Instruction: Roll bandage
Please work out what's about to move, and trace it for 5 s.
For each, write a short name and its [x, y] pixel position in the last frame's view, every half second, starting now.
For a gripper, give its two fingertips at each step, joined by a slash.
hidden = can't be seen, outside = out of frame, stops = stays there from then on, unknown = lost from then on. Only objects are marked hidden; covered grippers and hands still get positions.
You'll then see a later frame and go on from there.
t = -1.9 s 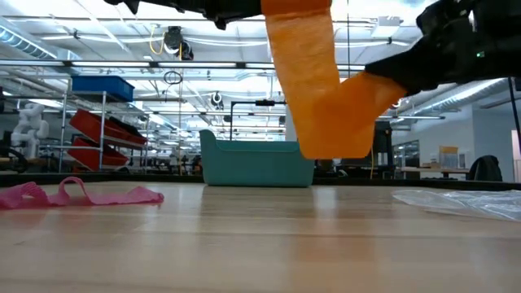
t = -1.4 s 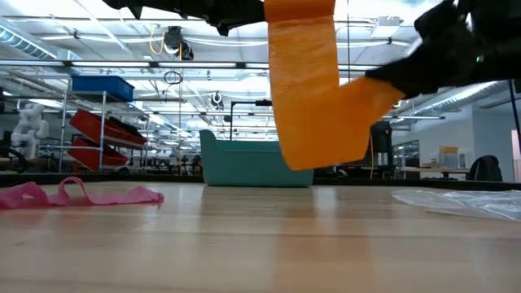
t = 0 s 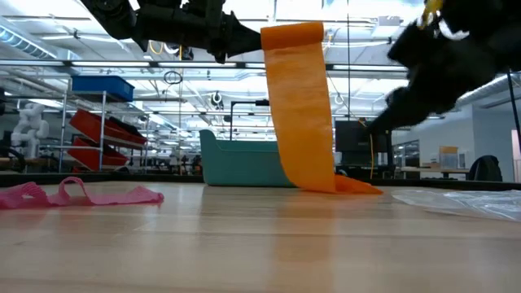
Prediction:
orange bandage: [303, 106] [308, 97] [316, 97] [324, 100] [325, 103] [316, 99] [312, 108] [311, 103] [314, 100] stops
robot's left gripper: [269, 42]/[269, 42] [273, 20]/[273, 20] [274, 12]/[274, 12] [274, 19]/[274, 19] [278, 27]/[278, 27] [276, 35]/[276, 35] [277, 26]/[277, 26] outside outside outside [273, 8]/[273, 8]
robot's right gripper: [376, 118]/[366, 127] [337, 83]/[337, 89] [319, 87]/[320, 88] [327, 86]/[327, 86] [324, 43]/[324, 43] outside [322, 33]/[317, 42] [338, 71]/[336, 86] [329, 85]/[329, 99] [312, 110]/[312, 110] [311, 15]/[311, 15]

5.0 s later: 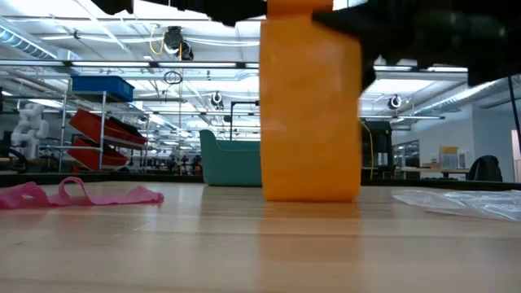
orange bandage: [310, 98] [311, 78] [310, 35] [314, 27] [316, 17] [318, 6] [316, 7] [324, 13] [322, 4] [318, 3] [321, 9]
robot's left gripper: [273, 8]/[273, 8] [276, 20]/[276, 21] [281, 15]/[281, 15] [283, 6]/[283, 6] outside outside outside outside outside outside outside
robot's right gripper: [311, 15]/[311, 15] outside outside [302, 20]/[303, 22] [312, 24]/[318, 35] [326, 12]/[334, 38] [308, 23]/[312, 48] [325, 67]/[325, 81] outside/[329, 4] outside/[352, 4] outside

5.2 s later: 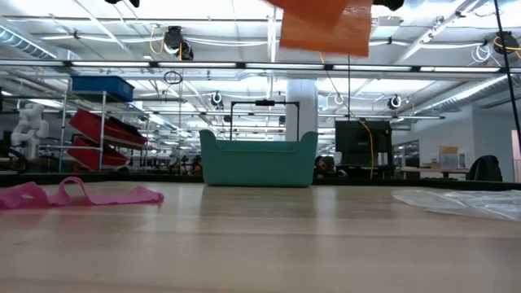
orange bandage: [323, 11] [317, 12] [316, 15] [314, 17] [311, 19] [315, 21] [337, 35] [327, 59] [306, 91] stops
robot's left gripper: outside outside outside outside [284, 0]/[284, 0] outside outside outside outside outside outside
robot's right gripper: outside/[344, 2] [364, 15]/[356, 34] [360, 23]/[355, 49] [343, 34]/[338, 53] outside outside [368, 32]/[367, 37] [405, 61]/[397, 71] outside outside outside

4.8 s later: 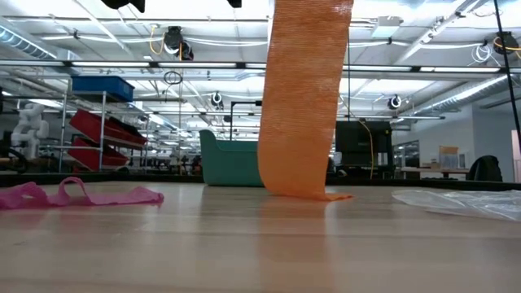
orange bandage: [304, 91] [306, 92] [308, 93] [307, 94] [305, 94] [307, 93] [315, 92] [321, 91] [331, 93] [333, 81] [336, 48]
robot's left gripper: outside outside outside outside outside outside outside outside outside [286, 3]/[287, 3] [297, 23]/[297, 23]
robot's right gripper: outside outside outside outside outside outside [378, 21]/[371, 37] [320, 69]/[321, 77] [317, 58]/[317, 58] outside outside

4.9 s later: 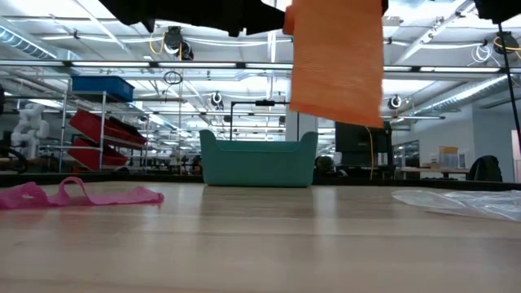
orange bandage: [335, 50] [336, 34] [337, 17] [339, 9] [345, 37] [341, 61] [325, 76] [317, 77] [312, 72] [307, 67] [304, 53]
robot's left gripper: [295, 20]/[295, 20] [301, 20]/[301, 20] [304, 3]/[304, 3] outside outside outside outside outside outside [272, 2]/[272, 2] [270, 27]/[270, 27]
robot's right gripper: outside outside outside outside/[329, 26] [353, 27]/[356, 55] [374, 80]/[376, 94] [384, 53]/[370, 74] [354, 98]/[353, 105] [312, 127]/[314, 129] [312, 110]/[312, 110] [291, 8]/[291, 8]

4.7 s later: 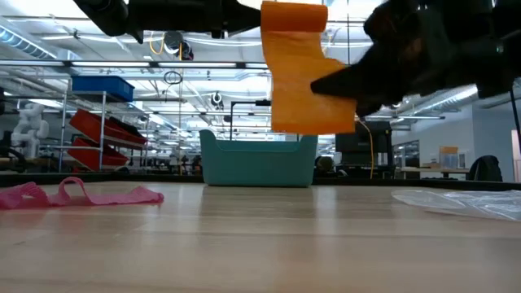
orange bandage: [304, 65] [304, 45] [304, 24] [306, 21] [309, 11] [310, 15] [310, 10] [310, 16] [310, 25] stops
robot's left gripper: [271, 17]/[271, 17] [270, 30]/[270, 31] [271, 32]/[271, 33] [280, 35]/[280, 35] [283, 14]/[283, 14] [283, 8]/[283, 8] [283, 2]/[283, 1] outside outside outside outside
robot's right gripper: [309, 86]/[309, 86] outside outside outside outside [301, 27]/[304, 37] [301, 2]/[301, 24] outside/[303, 20] [315, 6]/[315, 29] [326, 8]/[326, 25] [341, 38]/[339, 49]

